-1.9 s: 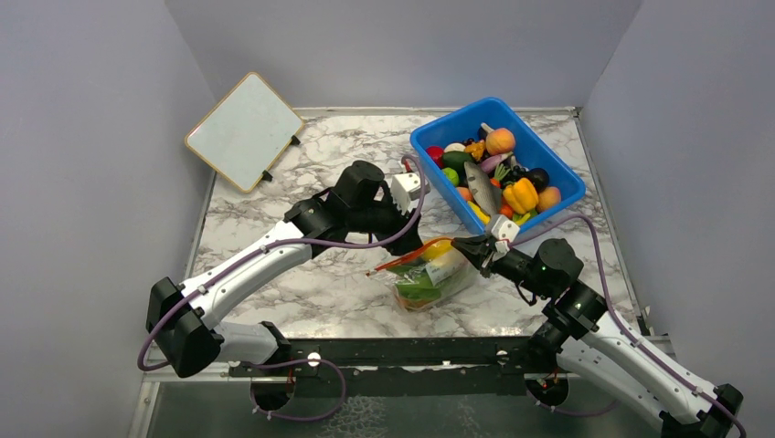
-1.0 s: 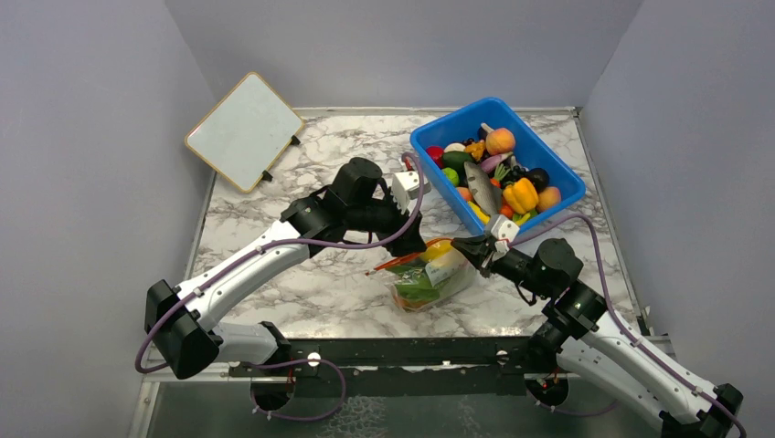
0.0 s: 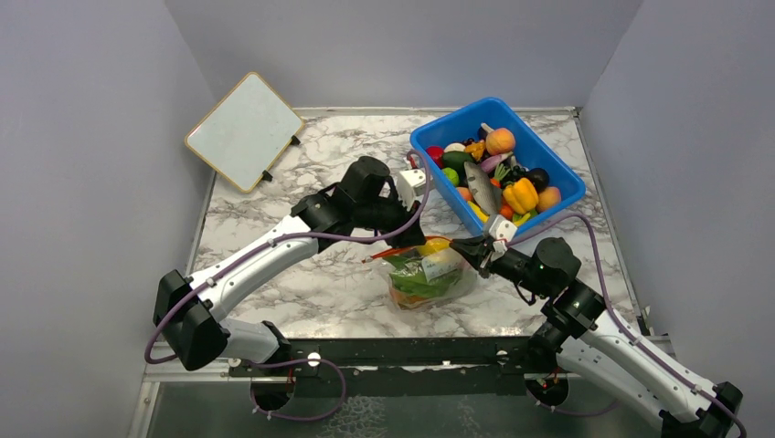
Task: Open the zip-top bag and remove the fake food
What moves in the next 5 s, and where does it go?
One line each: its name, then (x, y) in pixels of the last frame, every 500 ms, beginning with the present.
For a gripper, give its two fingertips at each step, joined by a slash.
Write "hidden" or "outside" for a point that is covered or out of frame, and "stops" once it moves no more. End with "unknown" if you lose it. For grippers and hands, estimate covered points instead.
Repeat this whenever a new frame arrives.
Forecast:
clear zip-top bag with orange seal: (424, 272) (424, 273) (424, 273) (421, 270) (421, 270) (420, 268) (382, 238) (369, 234) (366, 237) (370, 240) (385, 248)
yellow toy mango: (432, 248) (434, 249) (434, 249) (432, 246) (434, 247) (432, 245) (387, 224) (375, 221) (373, 224) (377, 227) (400, 232)
robot's left gripper: (424, 237)/(425, 239) (425, 241)/(427, 245) (420, 234)/(423, 240) (416, 227)/(419, 232) (418, 234)/(422, 242) (418, 234)/(418, 234) (378, 202)/(378, 202) (367, 211)/(367, 211) (370, 219)/(370, 219) (367, 225)/(367, 225) (391, 236)/(402, 247)
robot's right gripper: (449, 243)/(450, 241) (449, 243)/(450, 241) (449, 243)/(450, 241) (449, 243)/(450, 241) (449, 243)/(450, 241) (448, 243)/(452, 237) (429, 221)/(437, 212) (406, 246)/(417, 251) (396, 244)/(406, 253) (404, 249)/(405, 250) (417, 256)/(418, 256)

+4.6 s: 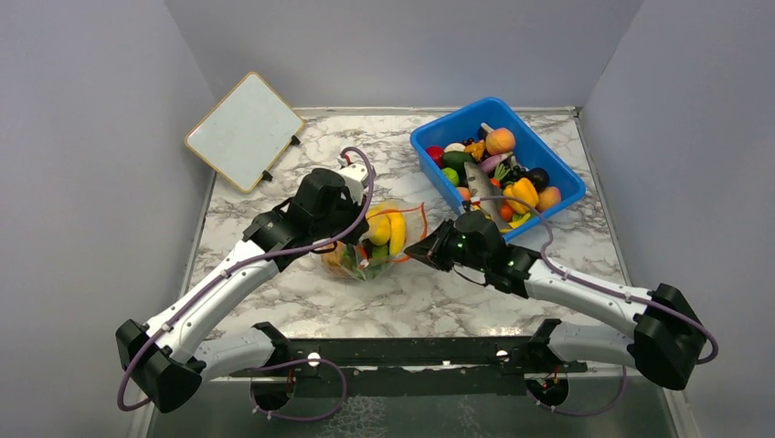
clear zip-top bag with orange seal: (371, 241) (385, 248) (387, 246) (353, 227) (336, 223) (359, 247) stops
yellow toy mango: (378, 227) (401, 232) (399, 233) (362, 210) (346, 206) (374, 240) (377, 239) stops
robot's left gripper: (367, 225)/(367, 225) (395, 236)/(406, 247) (388, 235)/(388, 235) (341, 204)/(341, 204) (335, 209)/(335, 209) (372, 233)/(372, 233) stops
robot's right gripper: (407, 249)/(409, 250) (417, 255)/(419, 256) (422, 252)/(423, 253) (371, 204)/(373, 204) (369, 237)/(370, 238) (399, 262)/(408, 265) (393, 243)/(401, 242) (378, 240)/(390, 236) (372, 233)/(382, 231) (380, 235)/(392, 233) (359, 235)/(375, 230)

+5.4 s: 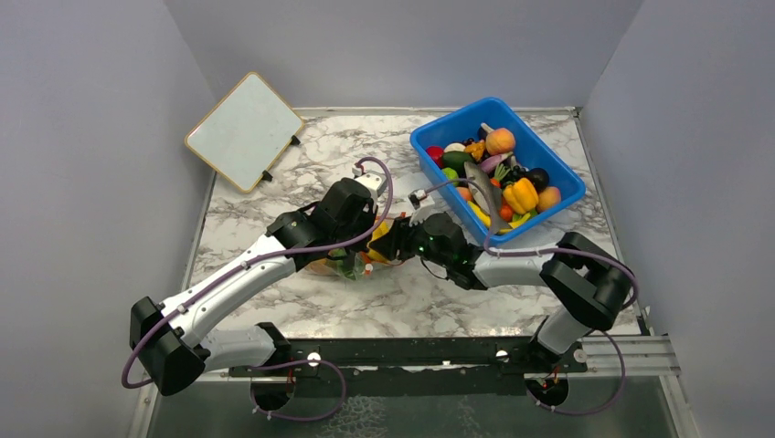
clear zip-top bag with orange seal: (357, 248) (361, 249) (364, 252) (365, 253) (368, 253) (372, 252) stops
yellow toy mango: (380, 240) (390, 246) (394, 250) (397, 246) (409, 249) (434, 240) (458, 210) (488, 156) (478, 138) (472, 140) (465, 139)
robot's left gripper: (371, 235)/(371, 235) (374, 241)/(374, 241) (384, 250)/(384, 250) (385, 251)/(385, 251) (384, 248)/(384, 248) (382, 243)/(382, 243) (382, 243)/(382, 243) (384, 243)/(384, 243) (390, 244)/(390, 244) stops
robot's right gripper: (372, 243)/(382, 239) (392, 248)/(403, 247) (391, 257)/(406, 257) (389, 257)/(403, 257) (400, 256)/(414, 255) (437, 249)/(454, 248) (456, 220)/(475, 218) (485, 164)/(503, 166) (471, 139)/(484, 143) (471, 142)/(489, 147) (467, 147)/(471, 148)

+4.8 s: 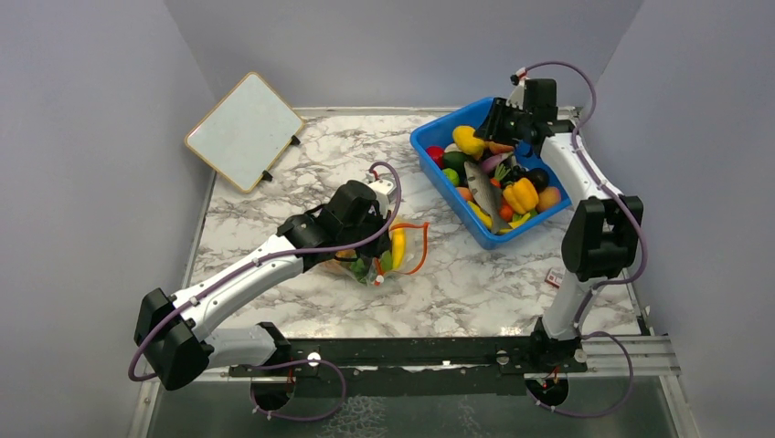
robot's right gripper: (474, 136)/(484, 138) (467, 154)/(474, 156) (471, 166)/(488, 163) (457, 205)/(464, 197) (417, 260)/(423, 248) (395, 264)/(406, 253) (381, 264)/(393, 247) (372, 273)/(382, 247) (364, 270)/(373, 243) (371, 263)/(377, 251) (384, 252)/(397, 240)

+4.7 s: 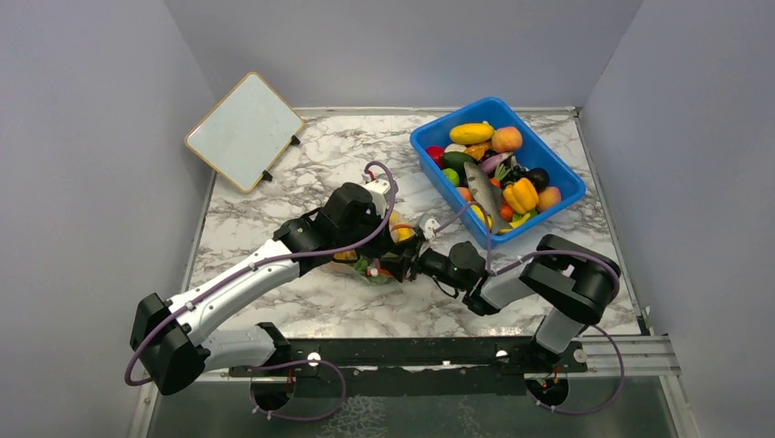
robot's right gripper: (377, 258)/(385, 246) (392, 243)/(407, 237) (393, 237)/(411, 242) (386, 224)/(401, 239) (395, 230)/(401, 240) (400, 232)/(408, 241) (388, 221)/(401, 240) (391, 229)/(397, 240) (400, 236)/(405, 244) (394, 229)/(406, 247) (394, 235)/(398, 246)

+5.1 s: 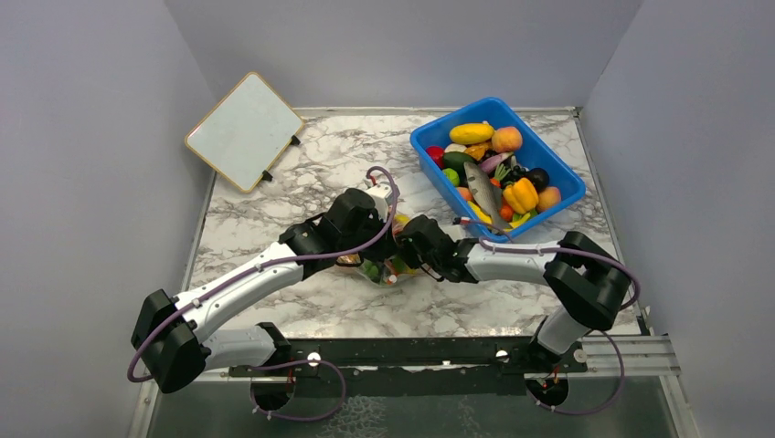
robot's right gripper: (395, 235)/(399, 247) (401, 235)/(408, 246) (406, 236)/(415, 243) (417, 237)/(429, 240) (461, 203)/(474, 206) (470, 173)/(482, 177) (430, 148)/(442, 151) (434, 150)/(451, 154) (439, 200)/(448, 200) (416, 259)/(424, 251) (406, 261)/(414, 258)

